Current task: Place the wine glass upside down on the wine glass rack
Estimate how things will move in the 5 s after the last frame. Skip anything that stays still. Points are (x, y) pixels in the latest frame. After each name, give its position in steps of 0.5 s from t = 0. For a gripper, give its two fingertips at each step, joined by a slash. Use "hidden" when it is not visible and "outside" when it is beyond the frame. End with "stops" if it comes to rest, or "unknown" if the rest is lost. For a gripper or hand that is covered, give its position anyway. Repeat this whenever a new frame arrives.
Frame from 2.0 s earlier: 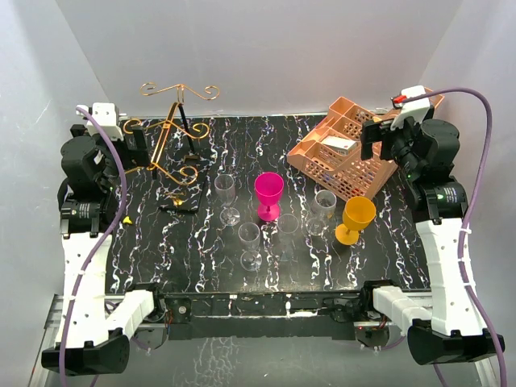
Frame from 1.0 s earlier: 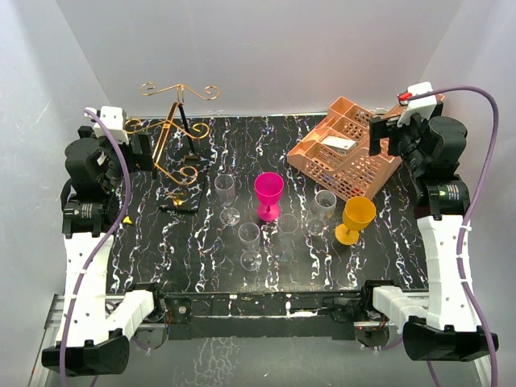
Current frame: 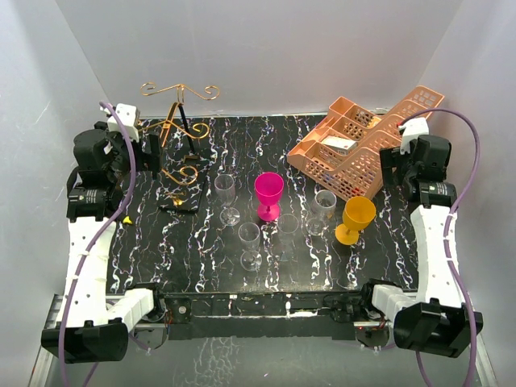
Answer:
pink wine glass: (268, 196) (268, 196) (268, 196) (268, 196) (268, 196) (268, 196) (268, 196) (268, 196) (268, 196) (268, 196) (270, 170)
robot's left gripper: (129, 141)/(163, 148) (132, 142)/(165, 150) (133, 143)/(166, 151) (134, 144)/(167, 152) (135, 145)/(167, 153) (140, 137)/(169, 141) (140, 127)/(169, 132) (136, 127)/(166, 132) (135, 126)/(166, 132) (134, 125)/(165, 131) (142, 123)/(173, 129)
robot's right gripper: (392, 172)/(427, 167) (399, 168)/(434, 163) (379, 165)/(411, 158) (404, 163)/(437, 160) (408, 153)/(442, 149) (363, 141)/(390, 129) (286, 163)/(300, 149) (272, 173)/(281, 165) (273, 176)/(278, 170) (274, 179)/(278, 175) (278, 157)/(279, 156)

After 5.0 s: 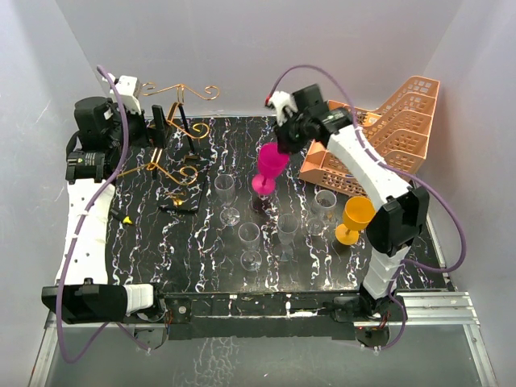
pink wine glass: (270, 168) (276, 100) (261, 83) (256, 89) (252, 95) (247, 100) (234, 98) (174, 61) (152, 53) (155, 58) (165, 70)
robot's left gripper: (143, 123)/(173, 128) (165, 102)/(189, 106) (197, 104)/(213, 106) (209, 105)/(220, 105) (211, 107)/(220, 106) (216, 108)/(217, 107) (203, 103)/(204, 103) (135, 64)/(136, 64) (104, 51)/(106, 51) (118, 45)/(119, 45) (148, 49)/(149, 50)
robot's right gripper: (279, 152)/(281, 151) (295, 88)/(297, 87) (286, 71)/(288, 70) (280, 77)/(281, 76) (272, 85)/(273, 84) (269, 87)/(271, 86) (262, 98)/(278, 84) (274, 98)/(297, 79) (276, 109)/(300, 90) (276, 119)/(298, 99) (275, 124)/(296, 104)

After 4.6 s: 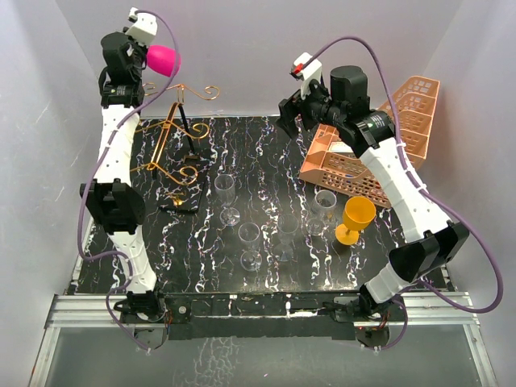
pink wine glass: (156, 59) (169, 74) (174, 84) (173, 91) (168, 97) (164, 101) (160, 104) (157, 107) (155, 103) (159, 99) (165, 101)
robot's left gripper: (125, 45)/(126, 45) (151, 54)/(152, 55) (161, 70)/(162, 71) (158, 71)/(159, 72) (155, 78)/(156, 79) (152, 82)/(153, 83) (149, 85)/(150, 86) (141, 86)/(142, 87) (139, 82)/(140, 83) (142, 78)/(142, 79) (152, 84)/(152, 85)
robot's right gripper: (276, 122)/(298, 102) (276, 126)/(296, 106) (279, 128)/(299, 109) (279, 128)/(299, 110) (278, 129)/(298, 110) (278, 129)/(297, 110) (277, 130)/(297, 111) (277, 130)/(297, 111) (277, 132)/(296, 113) (277, 133)/(297, 115) (281, 131)/(300, 112)

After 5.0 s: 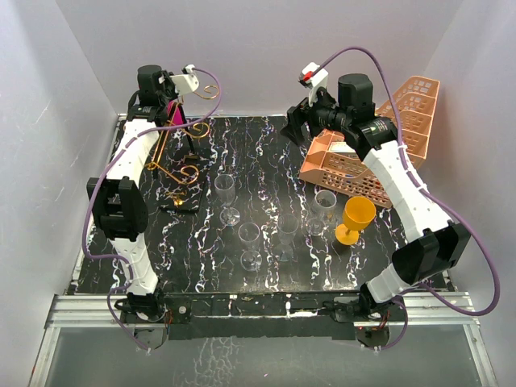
pink wine glass: (165, 101) (165, 104) (165, 107) (159, 106) (151, 104) stops
clear wide-bowled wine glass: (322, 212) (322, 212) (322, 212) (322, 212) (322, 212) (322, 212) (322, 212) (321, 212) (321, 211) (311, 179) (292, 118)
robot's left gripper: (152, 84)/(153, 85) (153, 82)/(155, 86) (156, 81)/(159, 86) (157, 78)/(164, 85) (160, 75)/(173, 86) (153, 66)/(180, 80) (163, 91)/(191, 106) (160, 91)/(190, 107) (161, 94)/(190, 110) (159, 93)/(190, 106) (171, 90)/(198, 95)
robot's right gripper: (281, 131)/(301, 112) (282, 132)/(301, 114) (283, 133)/(302, 114) (283, 133)/(302, 115) (284, 135)/(304, 117) (294, 155)/(311, 134) (324, 191)/(341, 171) (327, 194)/(338, 183) (328, 198)/(333, 193) (324, 169)/(326, 168) (310, 98)/(313, 97)

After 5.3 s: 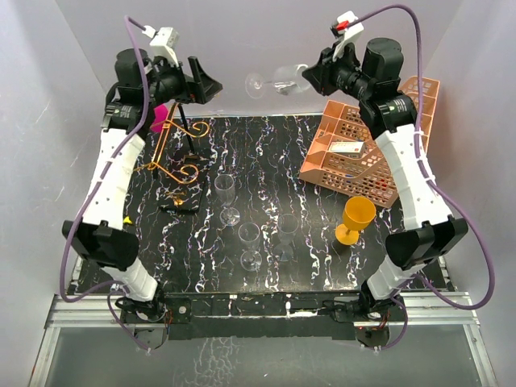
clear wide-bowled wine glass: (281, 81) (270, 77) (268, 80) (266, 82) (257, 81) (235, 75) (229, 64) (220, 74) (214, 77) (211, 87) (212, 97)
robot's left gripper: (199, 82)/(221, 85) (221, 91)/(235, 89) (235, 91)/(239, 90) (238, 92)/(239, 92) (232, 92)/(233, 92) (201, 81)/(203, 81) (192, 57)/(194, 58) (188, 63)/(189, 64) (186, 63)/(187, 64) (188, 79)/(189, 80) (189, 78)/(190, 79)
robot's right gripper: (304, 72)/(307, 70) (296, 68)/(298, 67) (293, 70)/(295, 68) (291, 72)/(293, 71) (288, 82)/(302, 73) (298, 84)/(319, 70) (310, 83)/(333, 69) (311, 87)/(334, 73) (312, 89)/(333, 76) stops

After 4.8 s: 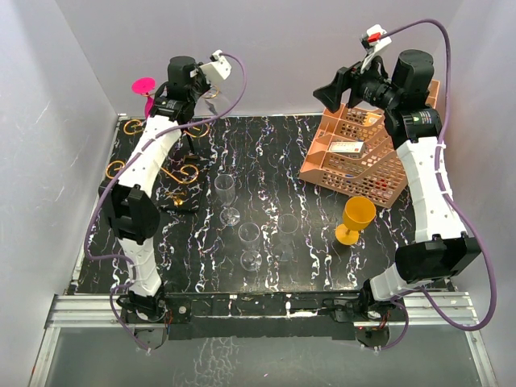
clear wide-bowled wine glass: (211, 95) (214, 100) (217, 104) (221, 106) (223, 105) (221, 104) (218, 105) (213, 110) (220, 105) (217, 108) (216, 110)
robot's left gripper: (188, 79)/(189, 80) (190, 80)/(191, 81) (195, 80)/(195, 82) (201, 81)/(202, 83) (202, 79)/(203, 81) (199, 81)/(200, 82) (198, 80)/(199, 83) (197, 81)/(199, 84) (196, 87)/(198, 91) (192, 88)/(195, 93) (175, 79)/(188, 95)
robot's right gripper: (315, 91)/(336, 78) (317, 89)/(338, 76) (319, 91)/(340, 79) (321, 91)/(342, 79) (321, 91)/(342, 79) (321, 92)/(341, 80) (321, 92)/(341, 80) (320, 92)/(341, 81) (321, 94)/(342, 82) (323, 95)/(346, 83) (337, 119)/(363, 101)

